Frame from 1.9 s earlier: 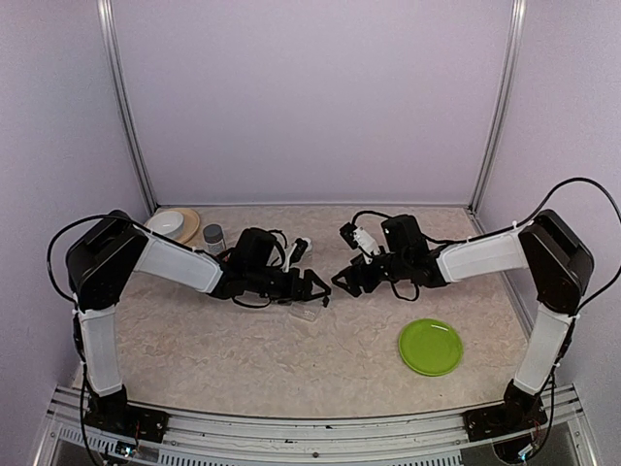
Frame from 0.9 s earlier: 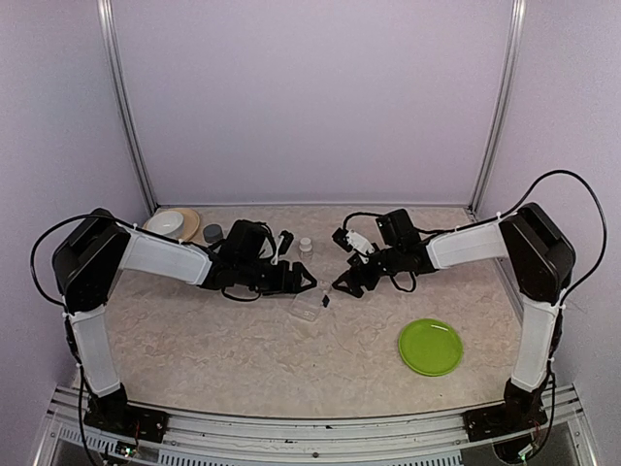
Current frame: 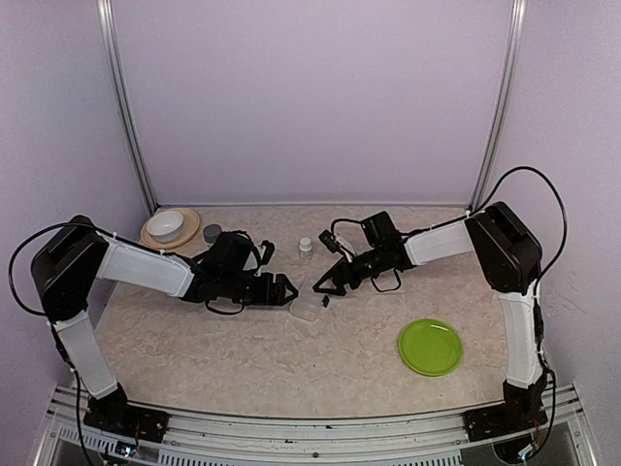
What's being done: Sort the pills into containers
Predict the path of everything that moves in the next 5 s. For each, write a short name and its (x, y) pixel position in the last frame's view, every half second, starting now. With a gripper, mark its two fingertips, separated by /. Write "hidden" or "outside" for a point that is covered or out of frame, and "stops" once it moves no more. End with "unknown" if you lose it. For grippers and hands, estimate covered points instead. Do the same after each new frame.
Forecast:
clear plastic pill organizer box: (310, 302) (295, 312) (282, 324) (278, 329) (278, 330) (278, 330) (278, 330) (277, 330) (275, 332) (279, 325) (281, 305)
robot's left gripper: (270, 295)/(296, 294) (265, 292)/(290, 292) (258, 283)/(284, 284) (254, 288)/(278, 287) (272, 312)/(290, 313) (271, 323)/(289, 321) (276, 326)/(293, 324) (275, 325)/(292, 323) (268, 321)/(287, 317) (245, 303)/(272, 304) (241, 308)/(263, 302)
robot's right gripper: (316, 289)/(327, 278) (316, 309)/(325, 299) (305, 337)/(312, 322) (311, 359)/(316, 337) (308, 335)/(313, 304) (303, 340)/(302, 307) (297, 344)/(295, 313) (293, 341)/(291, 317) (292, 343)/(290, 319) (296, 336)/(297, 314) (298, 315)/(303, 292)

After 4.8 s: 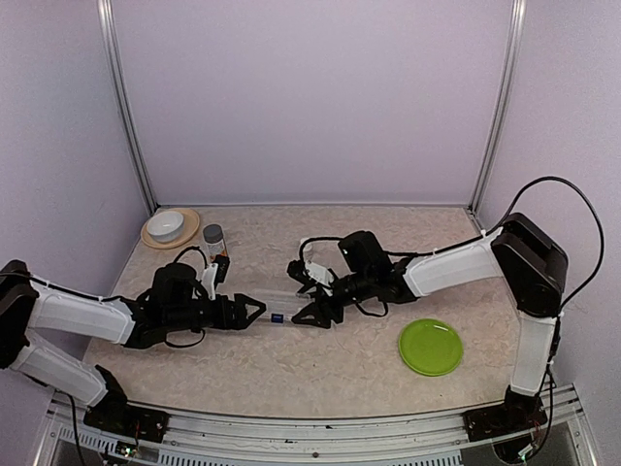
clear plastic pill organizer box: (279, 306) (286, 303) (288, 301) (289, 301) (289, 300) (289, 298) (288, 296) (289, 296) (289, 295) (288, 291) (287, 284)
robot's left gripper: (239, 306)/(264, 306) (259, 312)/(271, 301) (266, 311)/(271, 301) (268, 305)/(270, 299) (267, 302)/(269, 297) (265, 297)/(266, 293) (266, 296)/(266, 292) (268, 296)/(268, 292) (269, 296)/(269, 293) (269, 298)/(269, 290) (264, 296)/(261, 293)
robot's right gripper: (295, 319)/(299, 297) (300, 316)/(305, 293) (298, 319)/(303, 294) (298, 317)/(304, 291) (298, 325)/(305, 291) (312, 289)/(322, 270) (320, 290)/(323, 289) (308, 301)/(309, 303) (306, 300)/(306, 303) (304, 303)/(304, 305) (305, 292)/(304, 295)

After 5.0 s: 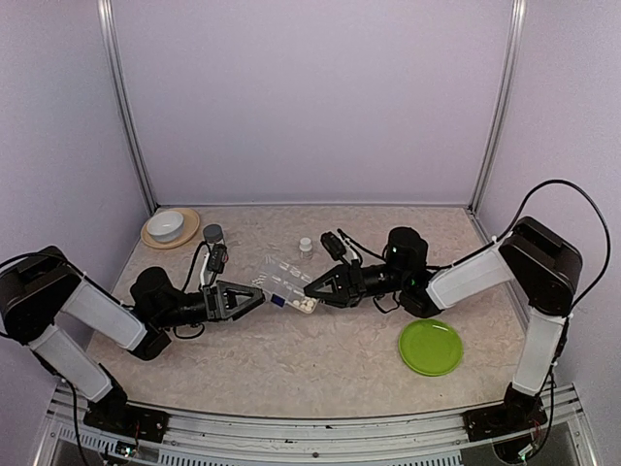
clear plastic pill organizer box: (287, 285) (281, 269) (279, 269) (279, 266) (275, 275) (273, 283) (272, 290) stops
robot's left gripper: (264, 297)/(261, 293) (267, 296)/(265, 296) (273, 292)/(267, 300) (277, 297)/(270, 314) (280, 287)/(266, 325) (279, 272)/(266, 315) (282, 276)/(263, 320) (282, 281)/(259, 325) (281, 275)/(261, 322) (284, 273)/(265, 321) (283, 281)/(265, 322)
robot's right gripper: (305, 293)/(305, 296) (301, 280)/(300, 284) (301, 280)/(299, 283) (303, 279)/(300, 283) (299, 287)/(296, 290) (299, 295)/(296, 298) (297, 303)/(293, 306) stops

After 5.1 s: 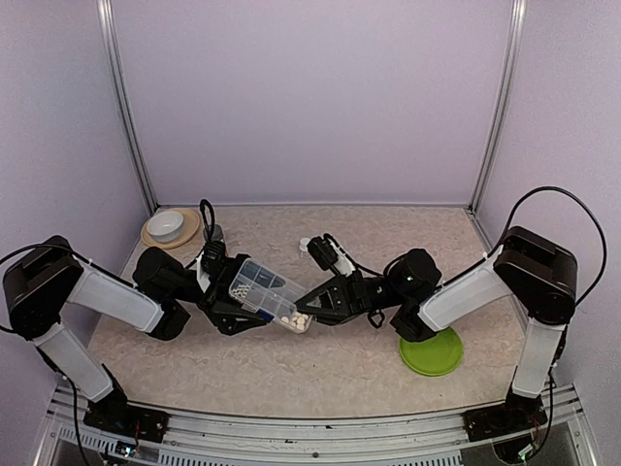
clear plastic pill organizer box: (272, 294) (270, 298) (270, 299) (268, 302) (270, 296) (289, 284) (301, 291) (305, 304) (308, 310) (311, 311) (314, 309)
robot's left gripper: (283, 282)/(265, 321) (284, 279)/(265, 323) (285, 280)/(262, 327) (282, 284)/(263, 322) (276, 274)/(256, 320) (240, 248)/(243, 278) (238, 264)/(252, 280) (241, 274)/(257, 287) (245, 276)/(262, 288) (247, 280)/(265, 292) (249, 282)/(266, 295)
robot's right gripper: (297, 308)/(293, 311) (295, 311)/(291, 315) (295, 311)/(291, 315) (295, 311)/(290, 316) (296, 305)/(291, 309) (312, 287)/(309, 289) (321, 297)/(322, 300) (323, 310)/(324, 312) (324, 313)/(326, 315) (325, 312)/(328, 315) (327, 307)/(333, 313)

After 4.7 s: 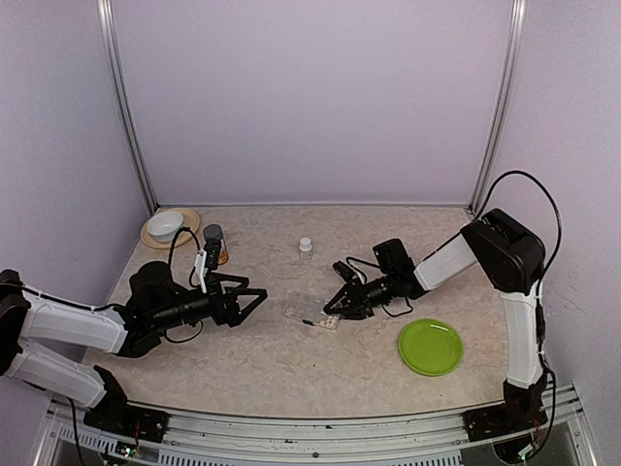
clear plastic pill organizer box: (312, 311) (315, 308) (316, 306) (316, 306) (316, 306) (316, 306) (315, 305) (312, 303) (308, 295) stops
robot's left gripper: (248, 281)/(265, 293) (252, 286)/(269, 298) (253, 287)/(270, 299) (252, 285)/(269, 297) (249, 282)/(267, 294) (249, 282)/(267, 294) (248, 283)/(267, 294) (247, 284)/(265, 295) (244, 285)/(263, 296) (242, 284)/(261, 295) (213, 258)/(238, 263)
robot's right gripper: (327, 310)/(330, 315) (328, 300)/(335, 307) (331, 291)/(343, 294) (340, 288)/(358, 287) (343, 301)/(364, 293) (330, 320)/(351, 306) (316, 324)/(344, 307) (311, 317)/(343, 300) (306, 308)/(338, 292) (311, 307)/(341, 288) (343, 277)/(376, 256)

